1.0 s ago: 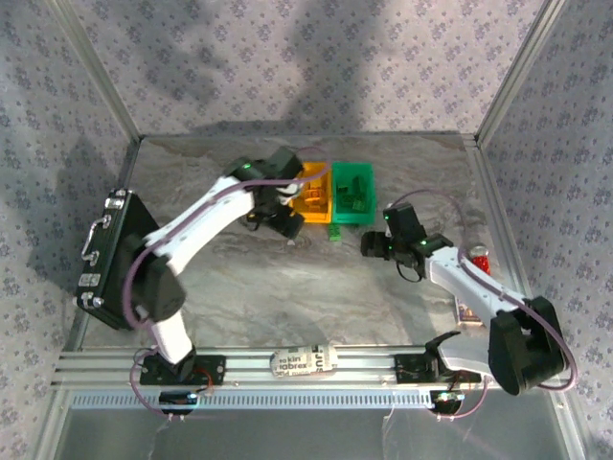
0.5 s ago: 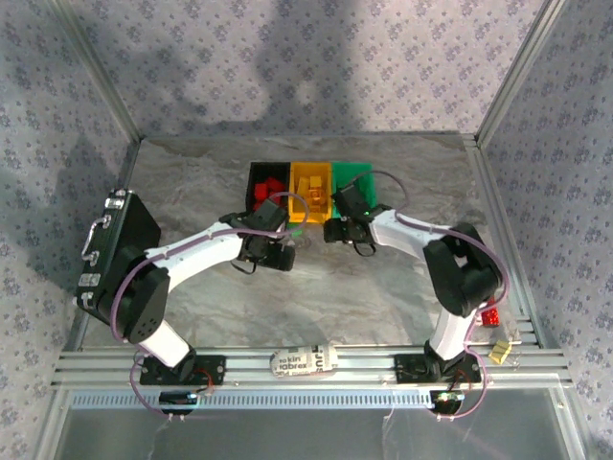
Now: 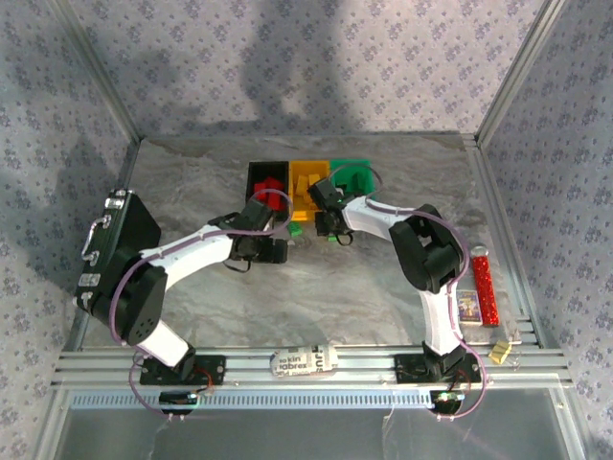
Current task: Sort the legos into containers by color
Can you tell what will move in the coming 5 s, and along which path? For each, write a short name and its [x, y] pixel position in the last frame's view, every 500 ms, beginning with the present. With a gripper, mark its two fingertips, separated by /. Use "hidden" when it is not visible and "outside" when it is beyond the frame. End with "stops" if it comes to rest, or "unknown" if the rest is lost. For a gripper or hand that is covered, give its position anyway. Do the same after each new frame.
green lego brick: [332, 234] hidden hidden hidden [359, 200] [359, 200] hidden [355, 199] stops
small green lego brick: [294, 229] [294, 229] hidden hidden [300, 239] hidden [340, 199] stops
robot's left gripper: [251, 254]/[280, 255] [259, 240]/[288, 241] [270, 237]/[296, 235] [284, 225]/[305, 224] [293, 231]/[302, 232] [330, 190]/[339, 192] [334, 185]/[360, 196] [308, 187]/[333, 204] [250, 220]/[278, 240] [189, 235]/[227, 243] [166, 250]/[203, 248]
robot's right gripper: [325, 228]/[338, 227] [335, 215]/[344, 215] [345, 192]/[366, 192] [359, 204]/[381, 205] [378, 214]/[400, 217] [393, 228]/[414, 233] [396, 232]/[417, 238] [397, 232]/[422, 238] [406, 233]/[432, 239] [411, 240]/[449, 246] [418, 252]/[455, 258]

